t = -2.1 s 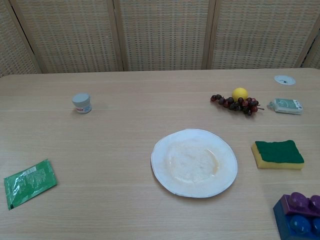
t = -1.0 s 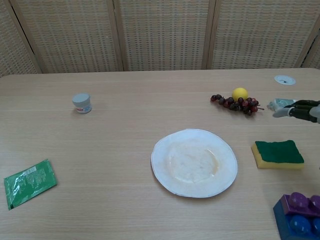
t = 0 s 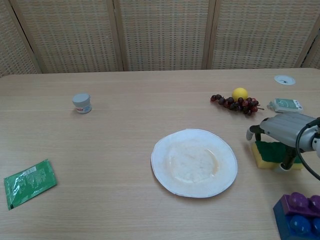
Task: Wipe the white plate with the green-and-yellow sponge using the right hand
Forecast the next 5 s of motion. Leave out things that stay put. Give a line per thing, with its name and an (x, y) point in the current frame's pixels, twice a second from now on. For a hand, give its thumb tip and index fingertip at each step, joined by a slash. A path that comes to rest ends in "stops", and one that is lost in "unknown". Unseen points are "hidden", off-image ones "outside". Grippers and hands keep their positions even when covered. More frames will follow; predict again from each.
green-and-yellow sponge: (278, 155) (277, 152) (250, 136) (208, 136) (199, 148) (198, 154) (204, 155) (209, 153) (209, 148) (216, 159) (216, 161)
white plate: (194, 163) (194, 163) (194, 163) (194, 163) (194, 163) (196, 162) (200, 161) (205, 160) stops
right robot hand: (275, 170)/(249, 139) (268, 165)/(251, 143) (239, 145)/(227, 127) (197, 142)/(186, 125) (189, 153)/(178, 140) (188, 158)/(178, 149) (194, 158)/(185, 150) (199, 156)/(190, 149) (199, 151)/(191, 145) (205, 163)/(197, 156) (206, 166)/(197, 158)

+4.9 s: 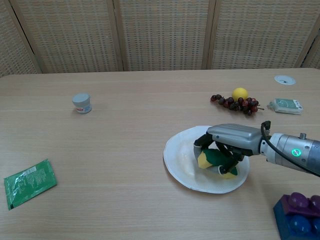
green-and-yellow sponge: (218, 164) (211, 150) (214, 150) (218, 149) (222, 139) (216, 140) (210, 140) (210, 147) (216, 152) (218, 159) (219, 125)
white plate: (206, 160) (203, 157) (207, 157) (208, 157) (203, 153) (198, 152) (198, 153) (198, 153) (198, 153) (199, 151) (195, 150)
right robot hand: (207, 169)/(198, 160) (200, 152)/(193, 147) (204, 152)/(197, 147) (207, 150)/(201, 145) (211, 138)/(207, 136) (205, 139)/(200, 137) (199, 139)/(195, 137) (199, 148)/(195, 145) (206, 154)/(200, 151) (207, 161)/(202, 157) (209, 125)/(204, 123)

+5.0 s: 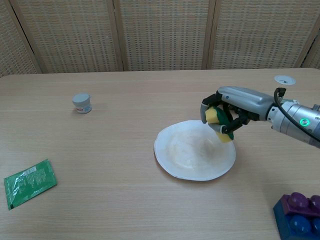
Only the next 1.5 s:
green-and-yellow sponge: (219, 125) (250, 125) (250, 139) (250, 137)
right robot hand: (209, 125)/(204, 123) (249, 129)/(237, 119) (285, 148)/(244, 103) outside

